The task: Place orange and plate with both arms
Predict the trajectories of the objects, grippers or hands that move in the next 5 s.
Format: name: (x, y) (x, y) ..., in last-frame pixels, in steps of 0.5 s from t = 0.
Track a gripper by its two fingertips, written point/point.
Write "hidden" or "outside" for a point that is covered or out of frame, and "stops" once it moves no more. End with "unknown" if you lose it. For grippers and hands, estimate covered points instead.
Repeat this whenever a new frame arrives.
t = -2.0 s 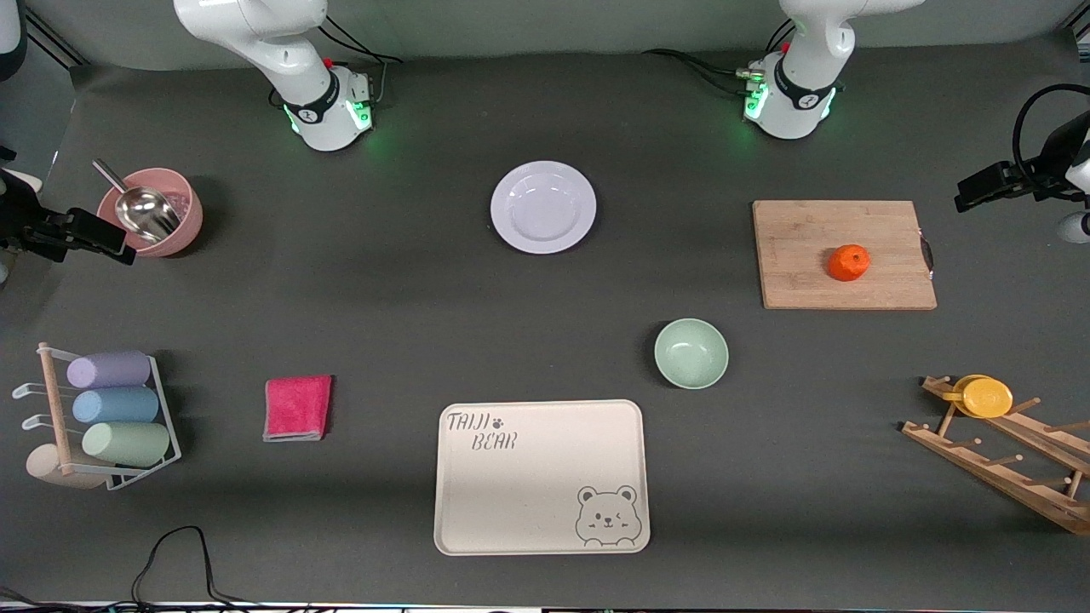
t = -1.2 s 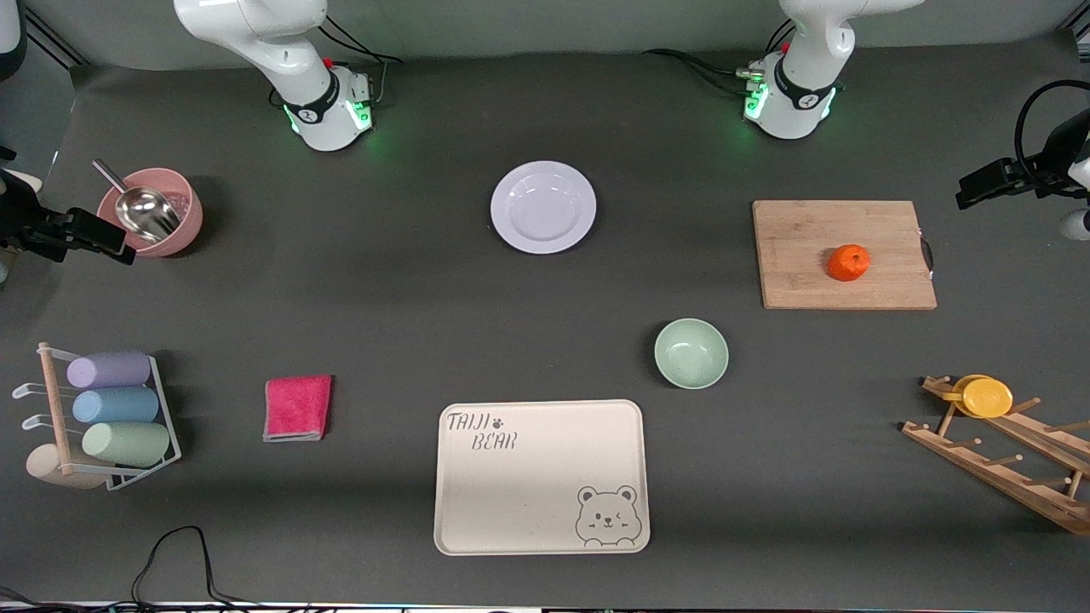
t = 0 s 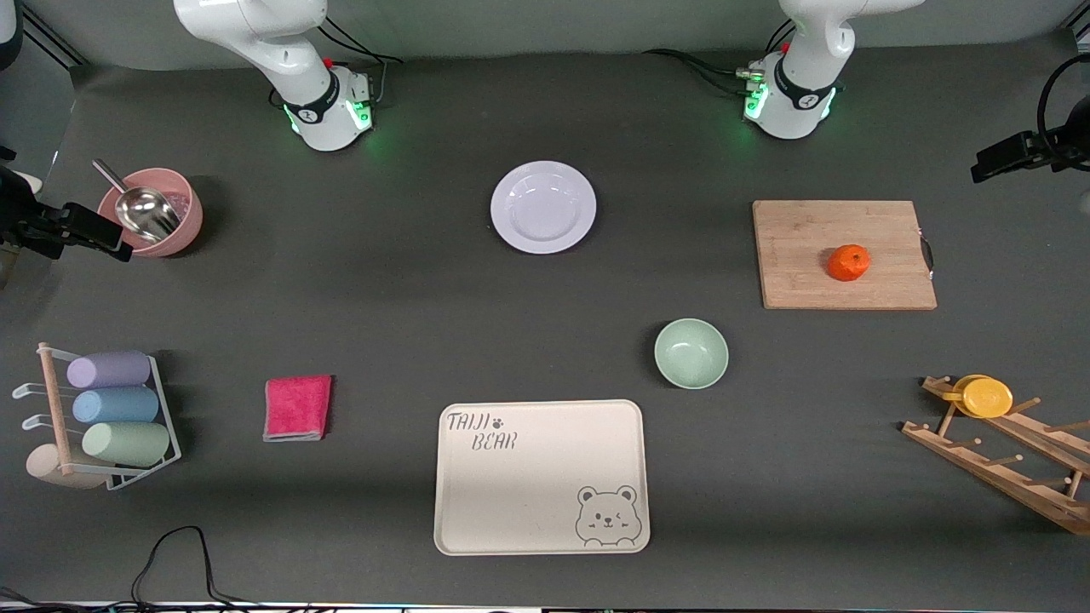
robot's left gripper: (977, 176)/(1050, 165) (980, 125)/(1055, 114) (967, 123)/(1039, 113) (934, 176)/(998, 168) (877, 233)/(931, 227) (859, 254)/(908, 248) (841, 261)/(887, 257) (831, 273)/(876, 268) (831, 272)/(874, 268) (836, 270)/(868, 267) (844, 262)/(877, 258)
robot's right gripper: (63, 253)/(127, 255) (63, 253)/(127, 255) (63, 253)/(128, 255) (65, 253)/(128, 255) (67, 253)/(130, 256) (115, 243)/(176, 248) (249, 194)/(308, 203) (316, 180)/(371, 182) (362, 190)/(399, 173) (402, 207)/(420, 183) (428, 235)/(440, 212)

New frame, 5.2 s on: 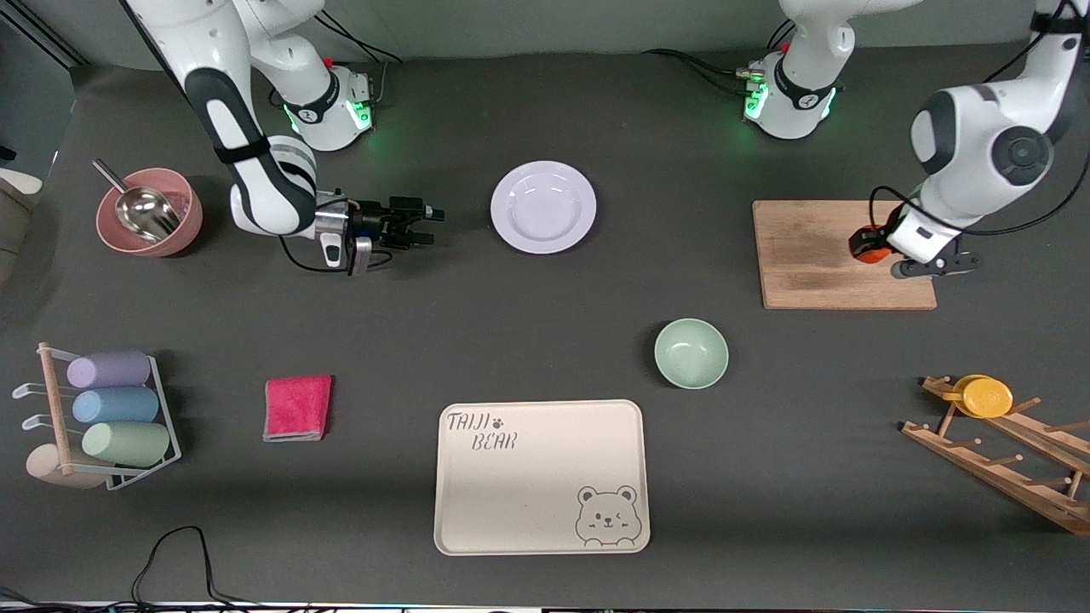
orange: (870, 245) (918, 213) (959, 180) (929, 172) (801, 176) hidden hidden hidden hidden hidden hidden
robot's left gripper: (857, 252)/(891, 248) (904, 222)/(944, 216) (941, 190)/(987, 184) (929, 183)/(975, 178) (788, 185)/(832, 178) (648, 193)/(688, 185) (574, 193)/(609, 184) (538, 198)/(569, 188) (535, 205)/(564, 196) (530, 204)/(558, 195) (525, 207)/(564, 193)
robot's right gripper: (435, 237)/(445, 216) (442, 234)/(450, 216) (445, 230)/(452, 214) (452, 226)/(456, 218) (453, 225)/(456, 218) (454, 223)/(457, 216) (454, 222)/(457, 215) (457, 220)/(460, 211) (458, 219)/(461, 210) (459, 218)/(462, 208) (468, 216)/(471, 207)

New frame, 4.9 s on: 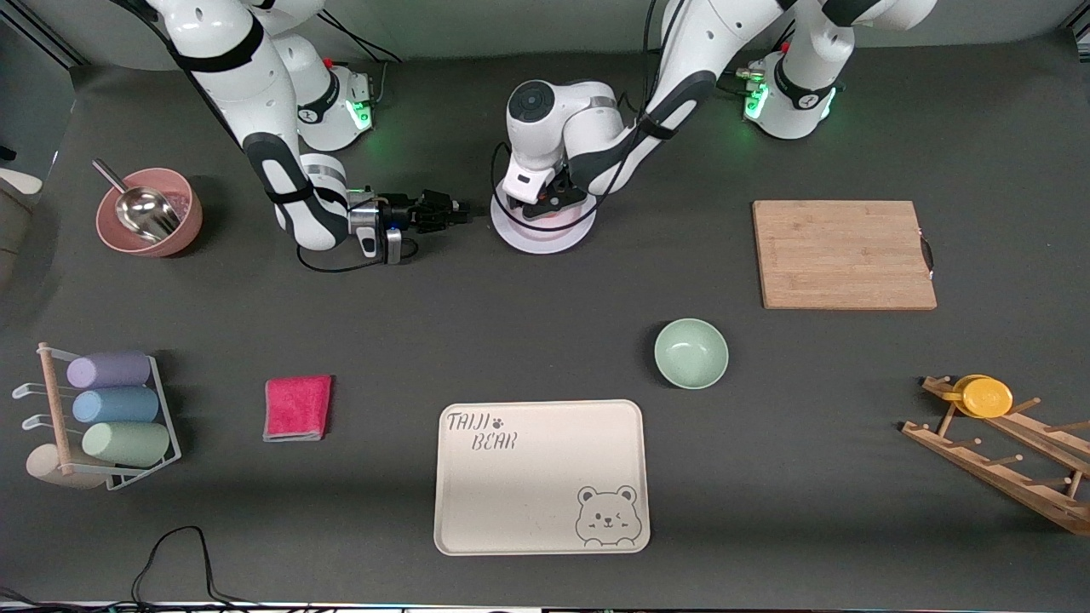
orange: hidden hidden hidden (547, 201) (547, 200) (547, 200) (543, 231) (536, 280) (530, 328) (536, 418) (536, 442)
lavender plate: (543, 208) (543, 208) (543, 208) (543, 208) (544, 207) (545, 206) (540, 239) (533, 288) (526, 338) (533, 430) (532, 454)
robot's left gripper: (525, 207)/(564, 193) (525, 211)/(563, 197) (554, 245)/(596, 230) (597, 273)/(645, 258) (653, 280)/(707, 263) (752, 289)/(813, 276) (856, 271)/(922, 259) (931, 241)/(1001, 230) (958, 233)/(1028, 222) (956, 232)/(1026, 221) (951, 243)/(1020, 231)
robot's right gripper: (467, 216)/(470, 207) (484, 213)/(487, 204) (493, 213)/(495, 204) (500, 209)/(502, 204) (501, 208)/(501, 207) (502, 211)/(502, 210) (485, 187)/(485, 186) (477, 214)/(477, 213) (470, 335)/(470, 335) (472, 425)/(473, 425) (472, 464)/(472, 464)

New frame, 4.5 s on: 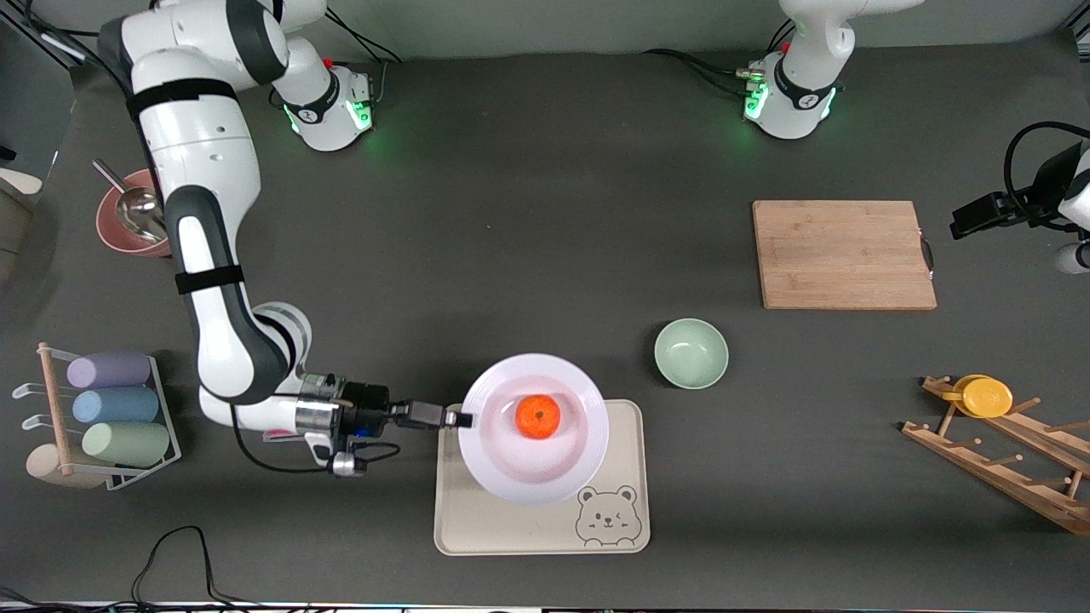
orange: (536, 417) (536, 441) (536, 465) (547, 458) stops
lavender plate: (533, 429) (532, 453) (532, 477) (543, 469) stops
robot's right gripper: (473, 422)/(473, 422) (472, 463)/(472, 462) (478, 473)/(478, 473) (493, 460)/(494, 459) (497, 455)/(498, 455) (494, 458)/(498, 458) (486, 459)/(496, 457) (450, 465)/(462, 462) (370, 439)/(392, 436) (210, 359)/(259, 353) (83, 284)/(146, 283)

